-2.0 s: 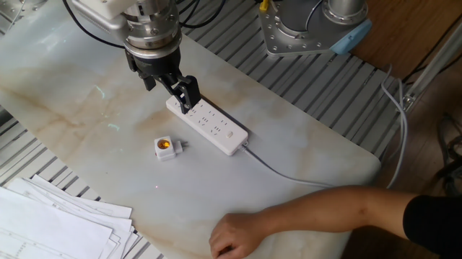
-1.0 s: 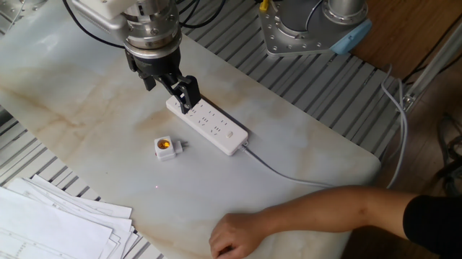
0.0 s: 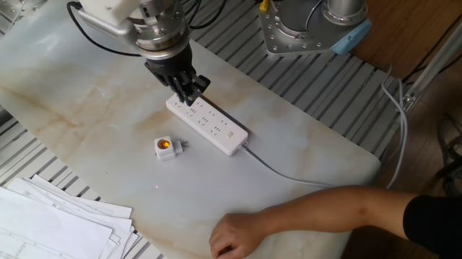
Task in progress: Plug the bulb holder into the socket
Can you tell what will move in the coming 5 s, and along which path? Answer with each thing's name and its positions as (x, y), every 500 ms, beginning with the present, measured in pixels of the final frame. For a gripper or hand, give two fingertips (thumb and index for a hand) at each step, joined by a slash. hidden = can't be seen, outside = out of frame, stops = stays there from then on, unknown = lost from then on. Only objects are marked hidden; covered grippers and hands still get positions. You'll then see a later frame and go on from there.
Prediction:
white power strip: (207, 123) (207, 123) (207, 123) (207, 123) (207, 123) (207, 123) (207, 123) (207, 122) (213, 119) (212, 121) (216, 117)
hand on the right: (219, 257)/(214, 255) (219, 257)/(214, 255) (219, 257)/(214, 255) (219, 257)/(214, 255) (219, 255)/(215, 254) (232, 159)/(237, 132) (224, 155)/(238, 119) (231, 151)/(240, 116) (238, 149)/(244, 116) (238, 151)/(236, 120) (242, 139)/(250, 117)
gripper: (190, 99)/(189, 99) (189, 98)/(188, 97) (182, 96)/(181, 96) (182, 94)/(181, 94) (188, 96)/(187, 95) (179, 98)/(178, 98) (180, 99)/(180, 99) (178, 103)/(175, 102) (178, 118)/(170, 115) (173, 127)/(164, 124) (184, 112)/(167, 108)

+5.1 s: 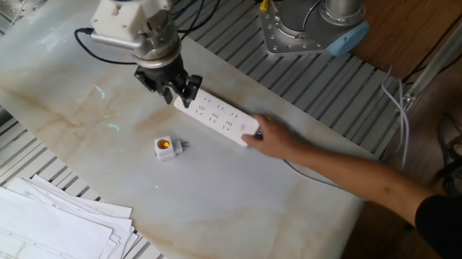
hand on the right: (243, 137)/(253, 116) (225, 150)/(228, 129) (217, 149)/(215, 129) (219, 137)/(214, 119) (224, 134)/(222, 113) (233, 143)/(243, 113) (232, 146)/(242, 119) (237, 142)/(244, 118) stops
gripper: (188, 106)/(171, 102) (184, 111)/(167, 108) (175, 129)/(157, 125) (175, 135)/(155, 134) (174, 135)/(153, 133) (176, 139)/(153, 133) (175, 141)/(154, 134) (174, 145)/(154, 136) (173, 148)/(153, 138) (174, 148)/(155, 139) (179, 144)/(160, 135)

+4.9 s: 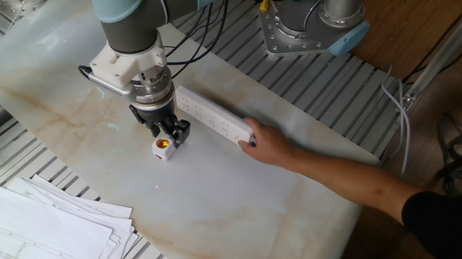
white bulb holder: (165, 147) (165, 147) (165, 147) (164, 147) (167, 141) (174, 129) (180, 120) (193, 132) (194, 142) (193, 147) (192, 145)
gripper: (178, 146)/(159, 136) (176, 146)/(156, 136) (173, 153)/(155, 142) (164, 150)/(164, 150) (167, 144)/(167, 144) (175, 132)/(175, 132) (183, 121)/(183, 120) (195, 129)/(195, 129) (198, 143)/(197, 143) (196, 149)/(196, 149) (195, 148)/(194, 147)

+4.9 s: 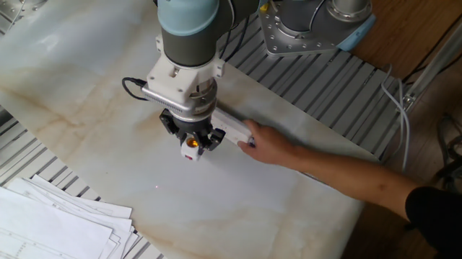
white bulb holder: (191, 146) (193, 143) (195, 138) (197, 136) (198, 134) (198, 133) (198, 132) (198, 132) (199, 135) (197, 137) (188, 134)
white power strip: (214, 117) (214, 117) (215, 118) (216, 119) (216, 119) (204, 114) (188, 107) (175, 104) (172, 104) stops
hand on the right: (238, 142)/(244, 121) (240, 145)/(243, 118) (233, 125)/(225, 110) (224, 116)/(217, 105) (222, 114)/(216, 102) (229, 116)/(217, 101) (228, 111)/(218, 93) (215, 100)/(216, 79) (214, 99)/(214, 76) stops
hand on the left: outside (287, 183)/(270, 181) (267, 152)/(244, 152) (264, 147)/(241, 147) (263, 147)/(242, 146) (257, 136)/(235, 134) (256, 127)/(236, 123) (260, 127)/(249, 121) (264, 129)/(257, 124) (276, 137)/(269, 130) (283, 142)/(279, 137)
gripper: (195, 148)/(194, 148) (196, 146)/(196, 145) (197, 140)/(196, 140) (200, 138)/(200, 138) (202, 135)/(201, 135) (201, 134)/(201, 134) (201, 133)/(200, 133) (201, 133)/(200, 133) (201, 135)/(201, 135) (200, 139)/(200, 139) (191, 136)/(191, 137)

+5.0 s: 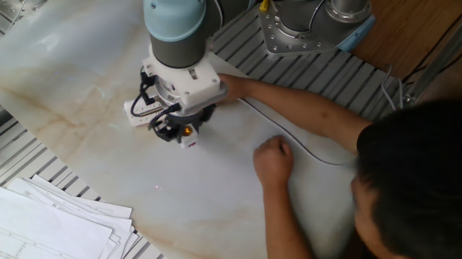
white bulb holder: (188, 134) (186, 129) (185, 124) (191, 118) (195, 117) (198, 117) stops
hand on the left: (283, 142)/(279, 137) (277, 141)/(271, 136) (273, 140)/(266, 136) (270, 160)/(258, 155) outside outside outside outside outside outside outside
gripper: (189, 136)/(188, 136) (183, 133)/(183, 133) (187, 124)/(187, 125) (194, 119)/(193, 119) (198, 118)/(198, 119) stops

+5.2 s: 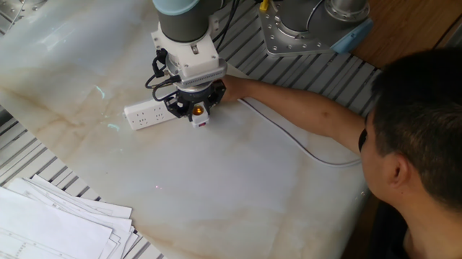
gripper: (201, 116)/(200, 116) (199, 113)/(199, 113) (199, 111)/(199, 111) (198, 109)/(197, 109) (196, 107)/(195, 107) (194, 108)/(194, 108) (194, 108)/(192, 108) (192, 107)/(191, 107) stops

